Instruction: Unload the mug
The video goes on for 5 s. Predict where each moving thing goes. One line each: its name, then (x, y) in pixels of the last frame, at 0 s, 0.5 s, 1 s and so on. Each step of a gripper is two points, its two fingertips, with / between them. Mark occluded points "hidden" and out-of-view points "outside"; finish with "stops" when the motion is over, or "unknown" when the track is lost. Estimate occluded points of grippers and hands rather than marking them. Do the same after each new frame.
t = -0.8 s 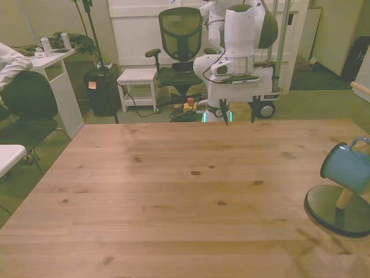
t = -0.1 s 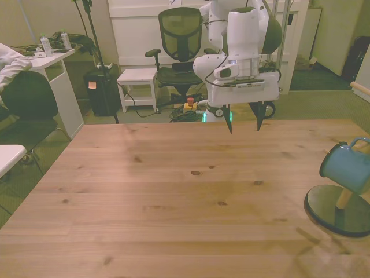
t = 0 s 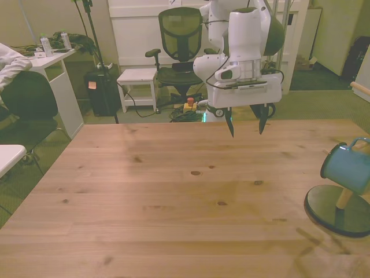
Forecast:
blue enamel mug: (348, 166) (347, 166) (347, 166) (347, 166) (348, 166) (348, 166) (348, 166) (349, 166) (349, 166) (348, 167) (348, 155)
gripper: (235, 135)/(260, 132) (251, 144)/(280, 140) (271, 151)/(302, 145) (284, 150)/(315, 144) (285, 153)/(316, 146) (305, 163)/(333, 151) (321, 175)/(341, 161) (331, 181)/(349, 165) (334, 182)/(349, 168) (338, 174)/(346, 167) (341, 158)/(341, 157)

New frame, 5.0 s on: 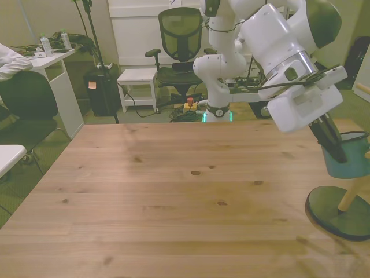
blue enamel mug: (348, 155) (344, 153) (332, 152) (310, 152) (293, 150) (275, 148) (262, 147) (255, 150) (253, 153) stops
gripper: (341, 158)/(341, 157) (337, 157)/(337, 157) (319, 155)/(319, 155) (290, 155)/(290, 155) (271, 149)/(271, 149) (261, 149)/(261, 149) (252, 150)/(252, 150) (245, 154)/(245, 154) (244, 157)/(244, 157) (243, 158)/(249, 155) (236, 161)/(257, 153)

